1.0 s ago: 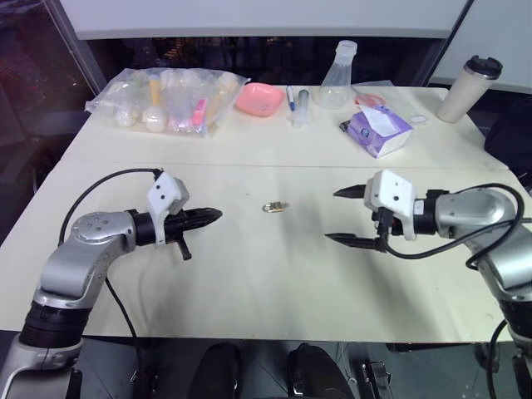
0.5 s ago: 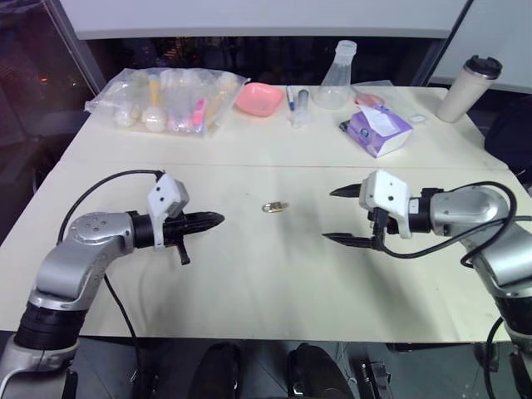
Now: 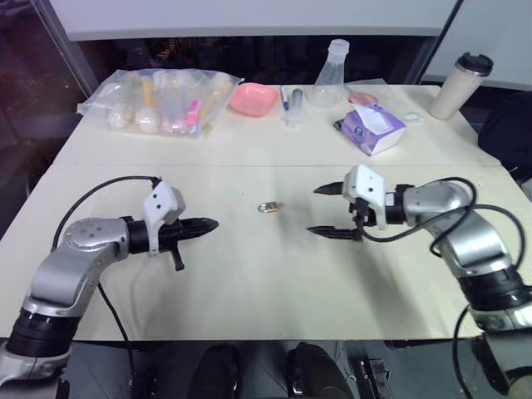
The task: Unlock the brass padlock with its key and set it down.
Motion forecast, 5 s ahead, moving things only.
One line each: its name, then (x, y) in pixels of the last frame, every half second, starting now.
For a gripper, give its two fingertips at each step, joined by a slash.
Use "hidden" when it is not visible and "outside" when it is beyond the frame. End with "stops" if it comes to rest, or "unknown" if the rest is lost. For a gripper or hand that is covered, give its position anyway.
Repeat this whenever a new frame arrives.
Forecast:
brass padlock: (269, 207) (275, 207) (275, 207) (275, 207) (275, 205) (275, 202) (275, 205) (275, 208) (280, 211) (278, 203) (280, 197)
small metal key: (280, 205) (286, 205) (286, 205) (286, 205) (286, 204) (286, 200) (287, 205) (286, 209) (292, 213) (289, 204) (293, 196)
left gripper: (218, 222)/(219, 224) (239, 201)/(244, 213) (260, 199)/(266, 220) (279, 202)/(284, 222) (278, 201)/(280, 211) (277, 197)/(278, 208) (278, 201)/(279, 213) (278, 204)/(279, 216) (286, 205)/(284, 219) (280, 199)/(281, 211) (283, 192)/(284, 204)
right gripper: (313, 191)/(306, 229) (301, 199)/(296, 235) (309, 203)/(299, 240) (315, 205)/(302, 244) (306, 196)/(296, 237) (289, 187)/(287, 229) (283, 195)/(285, 223) (283, 207)/(283, 210) (289, 211)/(289, 213) (285, 199)/(287, 209) (278, 180)/(283, 217)

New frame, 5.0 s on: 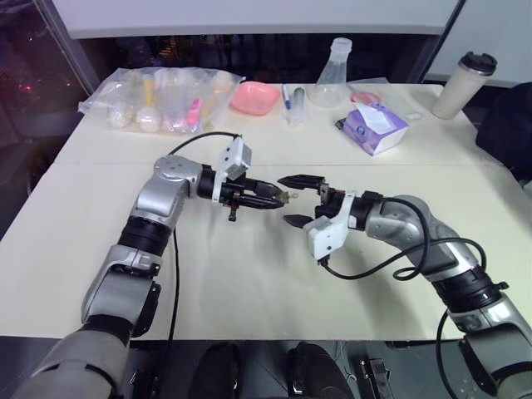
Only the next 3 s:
brass padlock: (280, 197) (278, 199) (277, 201) (277, 201) (278, 201) (277, 202) (274, 207)
small metal key: (293, 196) (291, 199) (290, 202) (290, 202) (291, 202) (289, 203) (286, 209)
left gripper: (283, 192)/(284, 204) (282, 194)/(283, 206) (278, 174)/(282, 209) (271, 180)/(273, 195) (275, 198)/(275, 200) (264, 203)/(265, 206) (243, 199)/(244, 202)
right gripper: (278, 180)/(283, 217) (278, 195)/(281, 205) (276, 196)/(280, 205) (277, 196)/(281, 205) (278, 196)/(282, 205) (277, 197)/(280, 207) (275, 203)/(278, 212)

